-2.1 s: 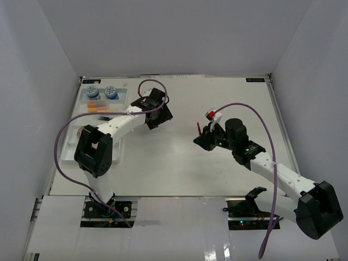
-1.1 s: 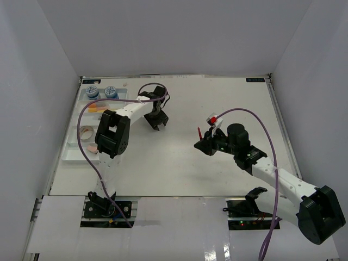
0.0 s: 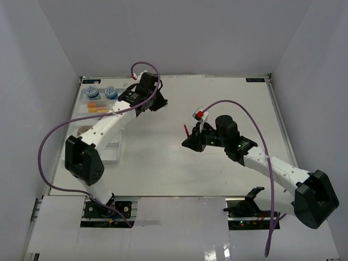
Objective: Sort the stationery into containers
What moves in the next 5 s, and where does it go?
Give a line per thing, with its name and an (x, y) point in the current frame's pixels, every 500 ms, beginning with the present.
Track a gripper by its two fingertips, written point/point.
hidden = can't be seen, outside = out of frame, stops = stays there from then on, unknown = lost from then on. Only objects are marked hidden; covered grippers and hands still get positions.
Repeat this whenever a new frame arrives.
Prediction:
red pen: (189, 135) (180, 129) (177, 124) (176, 122) stops
clear pen cap: (166, 103) (168, 101) (170, 100) (171, 100) (171, 102) (169, 99) (170, 100) (171, 101) (172, 103) (172, 104) (173, 106)
robot's left gripper: (164, 104)/(166, 103) (168, 104)/(170, 103) (169, 100)/(171, 100) (171, 101)/(173, 101) (171, 102)/(172, 102) (169, 99)/(171, 99) (170, 99)/(171, 99) (171, 102)/(173, 102) (172, 103)/(173, 103) (173, 104)/(174, 105) (172, 107)/(174, 107)
robot's right gripper: (182, 143)/(183, 142) (172, 136)/(173, 135) (170, 132)/(170, 131) (169, 130)/(170, 129) stops

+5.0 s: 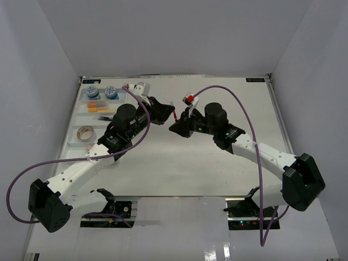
red pen: (176, 120) (179, 115) (188, 113) (186, 115) stops
clear pen cap: (172, 106) (176, 101) (185, 100) (183, 101) stops
robot's left gripper: (173, 107)/(174, 107) (165, 108)/(179, 111) (161, 95)/(174, 101) (175, 91)/(181, 100) (182, 92)/(187, 101) (185, 94)/(189, 99) (188, 98)/(189, 99) stops
robot's right gripper: (170, 127)/(170, 126) (171, 123)/(172, 122) (179, 121)/(180, 120) (178, 124)/(178, 123) stops

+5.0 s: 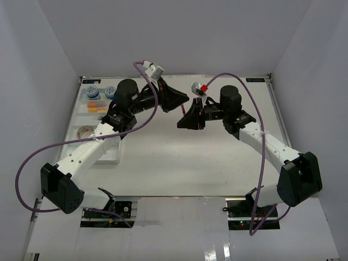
red pen: (184, 114) (186, 125) (156, 111) (131, 114) (108, 119) (107, 122) stops
clear pen cap: (181, 101) (185, 111) (150, 99) (122, 106) (96, 113) (95, 121) stops
robot's left gripper: (188, 98)/(189, 99) (191, 107)/(192, 108) (156, 93)/(158, 93) (97, 100)/(99, 98) (96, 111)/(97, 108) (89, 118)/(97, 106) (81, 100)/(96, 91) (87, 124)/(106, 119) (92, 150)/(109, 144) (89, 159)/(107, 154) (93, 166)/(110, 161)
robot's right gripper: (177, 124)/(177, 123) (178, 131)/(179, 119) (186, 149)/(191, 138) (192, 150)/(200, 138) (193, 151)/(200, 139) (194, 148)/(203, 136) (209, 133)/(224, 123) (233, 132)/(253, 125) (240, 140)/(260, 135) (239, 144)/(258, 139) (237, 145)/(257, 140)

